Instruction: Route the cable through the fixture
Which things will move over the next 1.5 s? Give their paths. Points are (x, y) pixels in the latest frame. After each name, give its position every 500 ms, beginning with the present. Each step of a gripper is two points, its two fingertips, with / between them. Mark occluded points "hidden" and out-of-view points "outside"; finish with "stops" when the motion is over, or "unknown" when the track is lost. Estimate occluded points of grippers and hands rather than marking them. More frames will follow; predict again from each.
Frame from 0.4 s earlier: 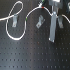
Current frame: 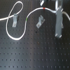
robot gripper: (57, 14)/(58, 13) (58, 11)/(59, 10) (58, 12)/(59, 11) (55, 15)/(56, 14)

